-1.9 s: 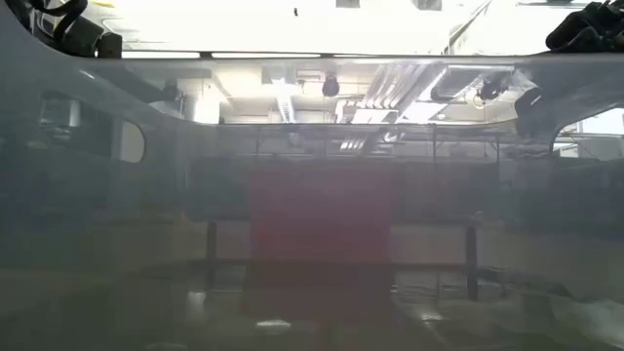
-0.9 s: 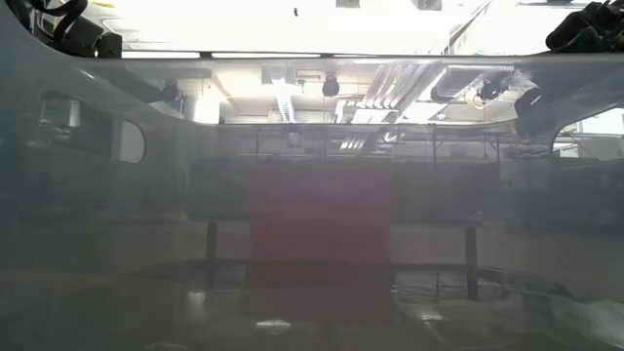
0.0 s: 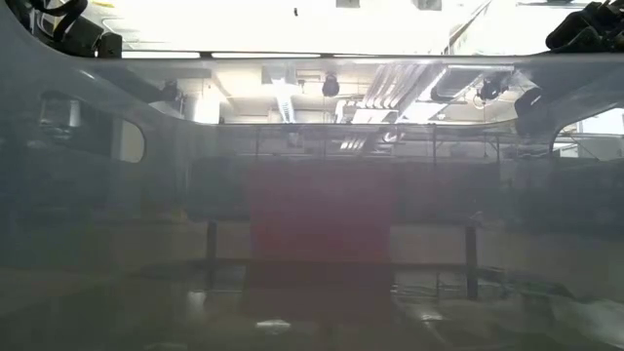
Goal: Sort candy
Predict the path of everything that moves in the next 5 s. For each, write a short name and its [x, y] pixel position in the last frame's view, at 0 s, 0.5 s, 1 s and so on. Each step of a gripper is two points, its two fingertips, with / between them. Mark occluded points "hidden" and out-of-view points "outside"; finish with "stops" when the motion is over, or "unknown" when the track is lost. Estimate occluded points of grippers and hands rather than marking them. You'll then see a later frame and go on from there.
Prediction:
robot's left gripper: [165, 96]/[165, 96] [161, 63]/[161, 63] [192, 25]/[193, 24] [177, 160]/[180, 159] [162, 199]/[178, 197] [153, 217]/[170, 217] [164, 189]/[164, 189] [149, 202]/[163, 200] [139, 220]/[162, 220] [154, 224]/[156, 224] [213, 145]/[213, 145]

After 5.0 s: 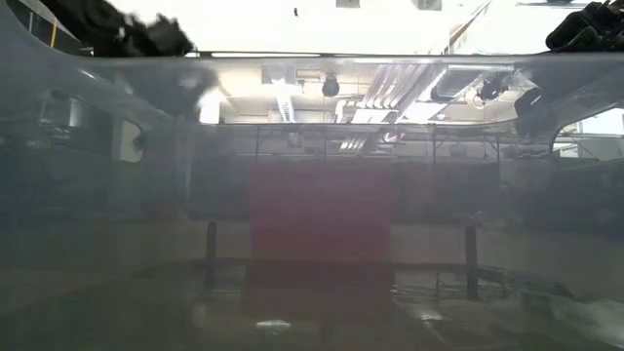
yellow candy packet: hidden [292, 34] [300, 24] [302, 25] [293, 17] [292, 13] [314, 30] hidden hidden hidden hidden
robot's left gripper: [213, 145]/[213, 145] [287, 51]/[287, 51] [296, 42]/[296, 42] [298, 43]/[298, 43] [291, 25]/[291, 25] [291, 19]/[291, 19] [322, 83]/[322, 77] [276, 89]/[276, 73] [242, 89]/[250, 74] [242, 83]/[251, 67] [249, 75]/[257, 59]
robot's right gripper: [517, 67]/[517, 67] [517, 67]/[517, 67] [517, 67]/[517, 67] [505, 25]/[505, 25] [475, 14]/[475, 14] outside outside [405, 21]/[405, 21] [464, 124]/[477, 126] [487, 193]/[511, 188] [491, 220]/[513, 213]

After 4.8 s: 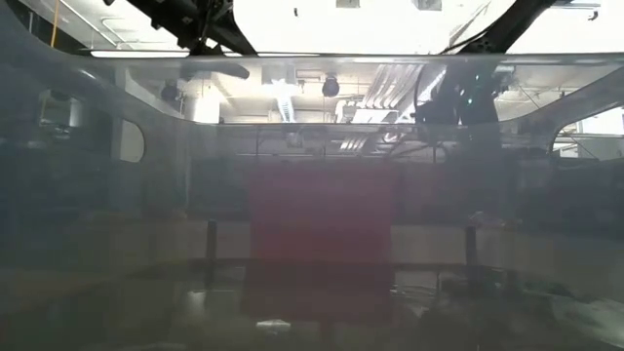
robot's left gripper: [248, 76]/[256, 60] [248, 75]/[257, 60] [247, 76]/[257, 59] [248, 75]/[258, 59] [248, 76]/[258, 59] [248, 76]/[257, 59] [248, 76]/[257, 59] [251, 71]/[260, 53] [273, 18]/outside [271, 16]/outside [198, 133]/[213, 126]
robot's right gripper: [492, 211]/[515, 205] [493, 230]/[509, 224] [496, 208]/[496, 208] [426, 89]/[426, 89] outside [357, 9]/[357, 9] [340, 33]/[343, 66] outside/[336, 29] outside outside/[417, 18] outside/[412, 26]

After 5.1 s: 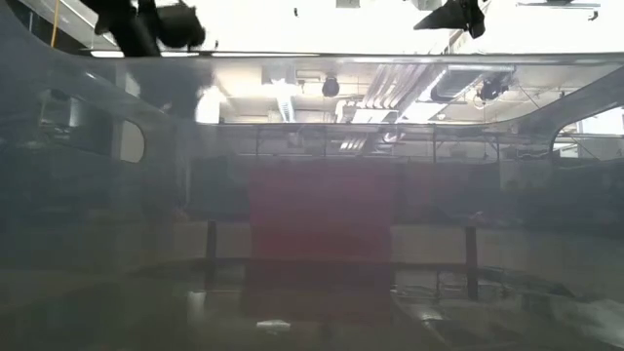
yellow candy packet: hidden hidden hidden hidden hidden hidden [318, 7] [317, 16] [317, 26] hidden hidden
robot's left gripper: [179, 147]/[194, 142] [132, 188]/[146, 192] [92, 216]/[108, 222] [123, 213]/[124, 213] [244, 62]/[244, 62] outside outside [321, 8]/outside [317, 22]/outside [318, 31]/[315, 7] outside
robot's right gripper: outside/[412, 27] [399, 4]/[410, 32] [398, 3]/[408, 32] [398, 3]/[408, 32] [398, 3]/[408, 32] outside/[396, 3] outside/[396, 3] outside/[396, 3] outside outside outside

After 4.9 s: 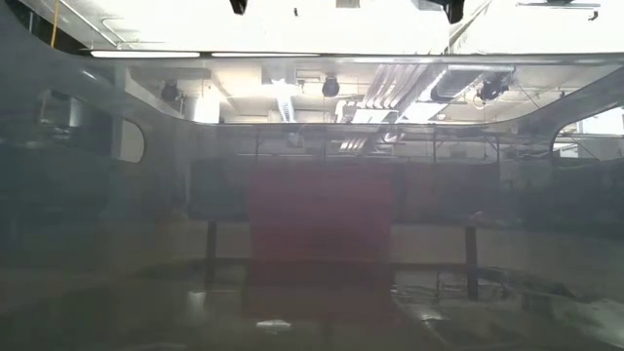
yellow candy packet: hidden hidden hidden hidden hidden hidden [466, 22] [349, 27] [338, 41] [341, 41] [351, 53]
robot's right gripper: outside outside outside outside outside outside [458, 13]/[458, 13] [353, 31]/[353, 31] [343, 40]/[343, 40] [347, 40]/[347, 40] [353, 51]/[352, 68]

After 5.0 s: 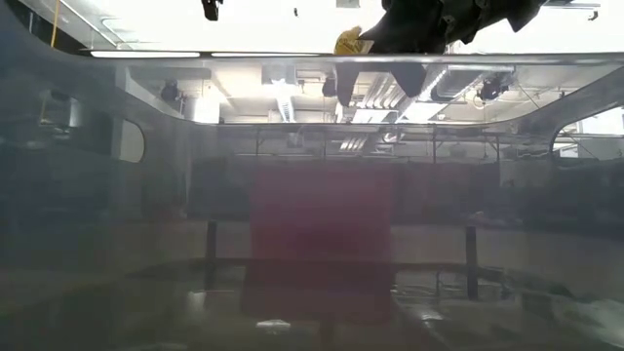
yellow candy packet: [351, 53] [346, 32] hidden hidden hidden hidden hidden hidden hidden hidden hidden
yellow candy packet: hidden hidden hidden hidden hidden hidden hidden hidden hidden [338, 49] [334, 70]
robot's left gripper: outside outside outside outside [242, 28]/outside [34, 122]/[33, 106] outside outside [118, 28]/[118, 28] [330, 12]/[330, 12] [343, 63]/[343, 63]
robot's right gripper: [353, 51]/[352, 68] [352, 30]/[348, 69] [344, 57]/[345, 89] [338, 51]/[339, 78] [464, 81]/[457, 103] [487, 86]/[489, 108] [486, 85]/[488, 107] [486, 85]/[487, 107] [480, 79]/[481, 102] [444, 56]/[452, 81] [440, 50]/[448, 76]

